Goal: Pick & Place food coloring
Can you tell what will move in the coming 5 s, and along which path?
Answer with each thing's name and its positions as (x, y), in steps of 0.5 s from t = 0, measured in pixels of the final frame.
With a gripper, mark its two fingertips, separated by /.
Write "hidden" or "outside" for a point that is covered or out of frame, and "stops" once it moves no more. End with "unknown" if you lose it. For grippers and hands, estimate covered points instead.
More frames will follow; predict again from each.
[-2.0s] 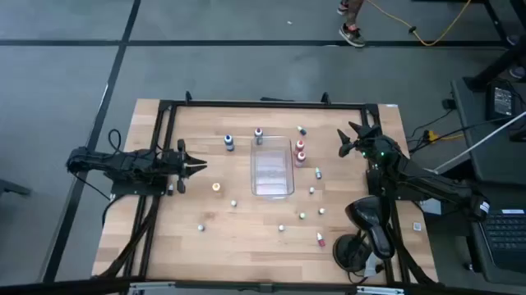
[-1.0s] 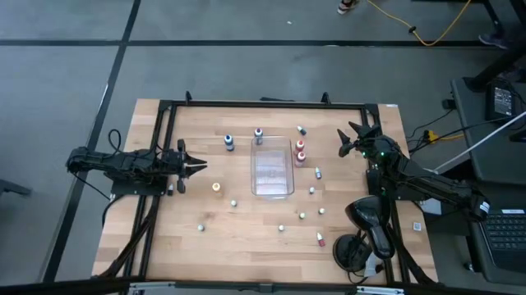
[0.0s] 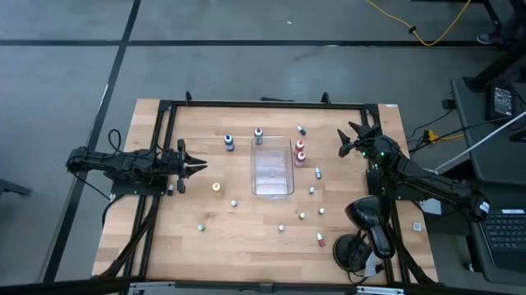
robot's left gripper: (208, 163)/(208, 166) (208, 163)/(208, 166) (208, 162)/(208, 166) (208, 162)/(208, 165) (206, 155)/(207, 160) (198, 136)/(201, 146) (201, 129)/(207, 137) (218, 133)/(226, 138) (230, 159)/(239, 164) (217, 191)/(225, 196) (205, 219)/(211, 226)

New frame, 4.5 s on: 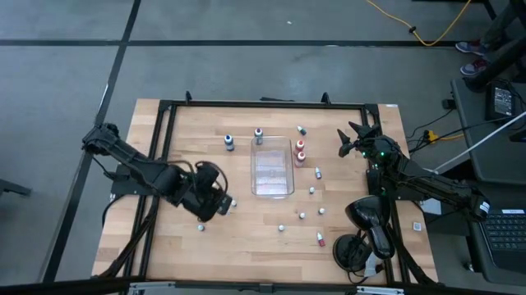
robot's left gripper: (217, 191)/(225, 196) (205, 219)/(211, 226) (197, 225)/(203, 233) (197, 223)/(202, 231) (200, 222)/(205, 229) (201, 225)/(204, 230) (202, 226)/(203, 229) (200, 230)/(201, 232) (206, 220)/(206, 222) (229, 182)/(230, 185) (256, 166)/(257, 169)

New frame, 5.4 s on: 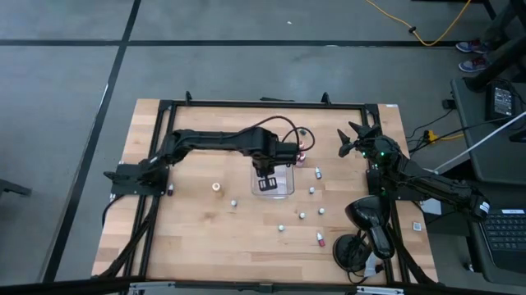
robot's left gripper: (266, 167)/(266, 170) (266, 176)/(266, 178) (264, 183)/(264, 185) (262, 187)/(263, 189) (261, 189)/(262, 192) (260, 191)/(262, 196) (260, 179)/(263, 185) (244, 161)/(252, 170) (212, 162)/(223, 169) (183, 174)/(195, 180) (174, 184)/(186, 188)

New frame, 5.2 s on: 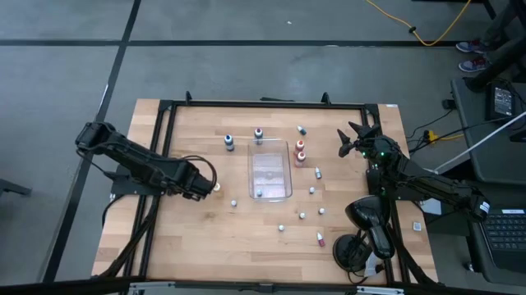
robot's left gripper: (171, 188)/(183, 192) (170, 188)/(182, 192) (168, 188)/(180, 192) (166, 191)/(177, 194) (167, 191)/(175, 193) (169, 190)/(175, 191) (167, 191)/(173, 192) (170, 193)/(173, 193) (173, 194)/(175, 195) (181, 197)/(183, 198) (177, 192)/(179, 193)

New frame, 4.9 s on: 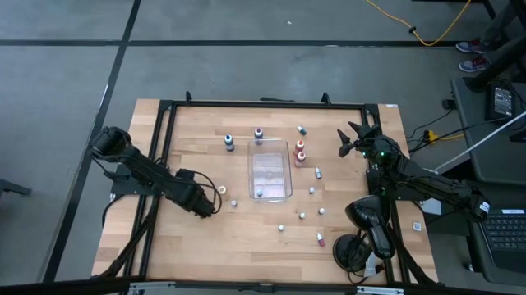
small dark red food coloring bottle: hidden hidden hidden hidden hidden (253, 195) (260, 196) (263, 195) (265, 197) (270, 215) (277, 214)
robot's left gripper: (176, 192)/(178, 193) (187, 189)/(189, 190) (201, 192)/(202, 193) (215, 196)/(217, 197) (236, 196)/(238, 197) (255, 196)/(256, 197) (260, 194)/(260, 195) stops
robot's right gripper: (339, 129)/(349, 123) (339, 129)/(349, 123) (339, 129)/(349, 123) (339, 129)/(349, 123) (334, 133)/(337, 126) (344, 145)/(337, 133) (310, 156)/(303, 145) (282, 181)/(277, 172) (270, 196)/(267, 188) stops

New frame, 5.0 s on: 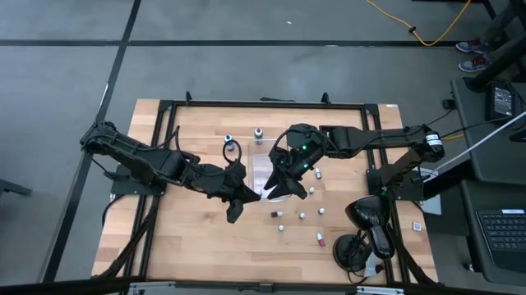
robot's left gripper: (261, 197)/(261, 197) (261, 204)/(262, 206) (261, 212)/(263, 225) (261, 218)/(263, 229) (266, 214)/(269, 223) (272, 211)/(274, 221) (273, 209)/(276, 219) (272, 211)/(274, 220) (273, 215)/(274, 223) (270, 211)/(272, 218) (274, 209)/(275, 217)
robot's right gripper: (268, 198)/(265, 190) (268, 198)/(266, 189) (279, 191)/(277, 182) (284, 185)/(281, 176) stops

